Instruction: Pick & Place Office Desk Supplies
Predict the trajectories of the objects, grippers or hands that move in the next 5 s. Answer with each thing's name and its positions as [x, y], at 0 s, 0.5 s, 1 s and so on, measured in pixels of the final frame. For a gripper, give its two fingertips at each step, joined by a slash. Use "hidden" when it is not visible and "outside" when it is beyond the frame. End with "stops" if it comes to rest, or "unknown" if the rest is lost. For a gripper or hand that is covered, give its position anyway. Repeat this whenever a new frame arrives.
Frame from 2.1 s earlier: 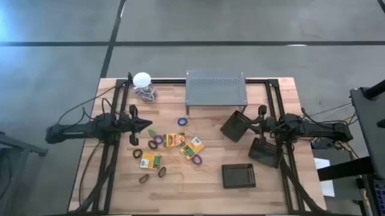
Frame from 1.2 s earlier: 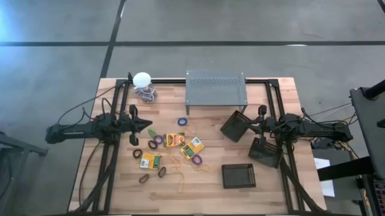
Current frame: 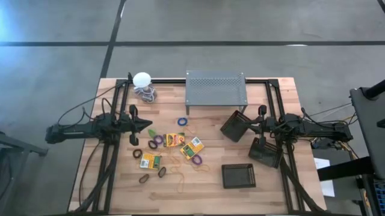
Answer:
black plastic basket: [236, 126] [236, 126] [236, 126] [236, 126] [236, 126] [236, 126] [236, 126] [235, 126] [227, 130] [214, 123] [223, 107]
robot's right gripper: [243, 124]/[243, 123] [243, 124]/[243, 123] [244, 124]/[244, 123] [261, 135]/[260, 134] [228, 135]/[228, 134] [229, 138]/[230, 135] [231, 138]/[234, 132] [233, 141]/[234, 138] [228, 147]/[228, 147] [227, 121]/[227, 121] [240, 96]/[240, 96]

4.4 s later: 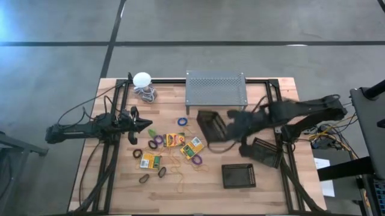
black plastic basket: [212, 126] [221, 110] [230, 95] [238, 82] stops
black plastic basket: [238, 176] [238, 176] [238, 176] [238, 176] [238, 176] [238, 176] [237, 176] [235, 176] [224, 147] [207, 98] [205, 85]
robot's right gripper: [225, 135]/[225, 135] [240, 97]/[240, 97] [242, 97]/[242, 97] [243, 98]/[243, 96] [243, 101]/[244, 96] [237, 144]/[238, 139] [239, 167]/[238, 160] [236, 167]/[236, 166] [209, 135]/[209, 135] [204, 83]/[204, 83] [206, 77]/[206, 77]

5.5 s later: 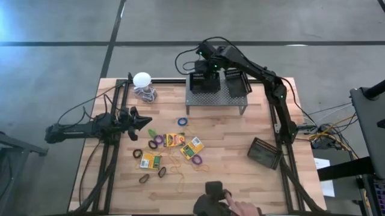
robot's right gripper: [204, 75]/[204, 71] [200, 88]/[199, 82] [204, 99]/[204, 96] [204, 90]/[204, 89] [199, 89]/[199, 87] [209, 94]/[209, 92] [242, 103]/[242, 102] [234, 98]/[235, 96] [231, 89]/[232, 87] [247, 75]/[248, 74] [247, 76]/[248, 75]

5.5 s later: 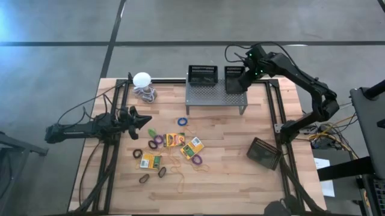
black plastic basket: [265, 153] [265, 153] [265, 153] [265, 153] [265, 153] [265, 153] [265, 153] [244, 150] [210, 124] [198, 103] [200, 97]
robot's right gripper: [247, 77]/[248, 76] [244, 78]/[245, 77] [243, 77]/[244, 76] [242, 77]/[243, 76] [243, 137]/[243, 135] [260, 167]/[262, 159] [261, 166]/[263, 159] [252, 167]/[252, 167] [203, 127]/[203, 126] [203, 111]/[203, 111] [204, 106]/[204, 106]

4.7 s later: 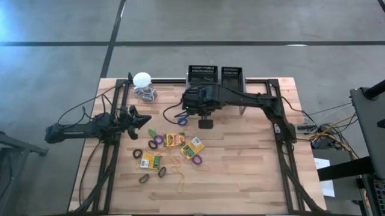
black plastic basket: [199, 100] [201, 95] stops
robot's right gripper: [203, 110]/[203, 109] [204, 106]/[205, 104] [206, 104]/[206, 99] [212, 103]/[212, 97] [227, 97]/[228, 92] [232, 99]/[232, 91] [230, 105]/[229, 97] [229, 100]/[229, 92] [247, 90]/[251, 83] [240, 84]/[244, 78] [244, 80]/[250, 74]

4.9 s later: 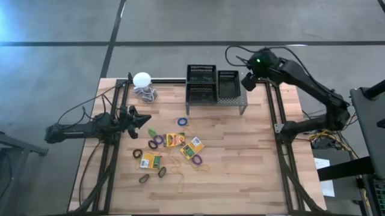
robot's left gripper: [151, 116]/[151, 117] [156, 127]/[156, 127] [173, 152]/[172, 153] [181, 150]/[178, 155] [185, 148]/[182, 153] [185, 152]/[185, 152] [187, 144]/[187, 144] [188, 141]/[188, 142] [189, 140]/[189, 140] [187, 133]/[187, 140] [184, 147]/[185, 152]
robot's right gripper: [247, 75]/[253, 69] [228, 129]/[229, 120] [220, 145]/[221, 137] [220, 145]/[221, 136] [220, 144]/[221, 135] [220, 144]/[221, 135] [214, 147]/[214, 138] [203, 147]/[203, 138] [194, 147]/[194, 140] [198, 142]/[198, 142] [206, 143]/[207, 140]

